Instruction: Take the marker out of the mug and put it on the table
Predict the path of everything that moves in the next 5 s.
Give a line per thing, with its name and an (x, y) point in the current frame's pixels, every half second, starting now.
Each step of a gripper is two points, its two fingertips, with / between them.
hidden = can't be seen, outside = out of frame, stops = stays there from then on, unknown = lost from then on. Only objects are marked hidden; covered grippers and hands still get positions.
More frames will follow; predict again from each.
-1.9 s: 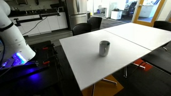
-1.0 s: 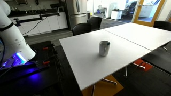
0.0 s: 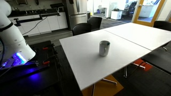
gripper: (73, 4)/(71, 4) (82, 5)/(83, 5) (87, 7)/(91, 7) (87, 10)/(93, 8) (89, 10)/(95, 8) (94, 15)/(101, 11) (96, 21)/(105, 16) (94, 30)/(103, 26) (95, 34)/(103, 30) (97, 36)/(104, 33) (97, 37)/(104, 34)

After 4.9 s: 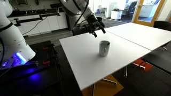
green marker: (105, 49) (105, 49) (105, 49) (105, 49) (105, 49) (105, 49) (105, 49) (105, 48) (105, 46) (104, 42) (102, 38)
gripper: (97, 37)/(104, 33) (98, 38)/(106, 36) (101, 38)/(108, 36) (104, 41)/(108, 39) (106, 43)/(109, 41) (106, 43)/(109, 41) (107, 44)/(110, 42) (108, 44)/(110, 43) (108, 43)/(109, 42) (106, 39)/(107, 38) (104, 29)/(105, 28)

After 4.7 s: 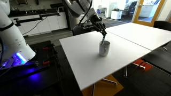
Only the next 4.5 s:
green marker: (103, 41) (101, 36) (99, 31) (96, 28) (90, 30) (87, 32) (85, 34) (85, 38) stops
gripper: (104, 35)/(106, 34) (103, 24)/(105, 24) (100, 21)/(101, 20) (96, 22)/(97, 21) (91, 26)/(92, 25) (88, 29)/(88, 29) (87, 32)/(88, 32) (87, 35)/(89, 34) (86, 35)/(90, 33) (85, 33)/(88, 32)

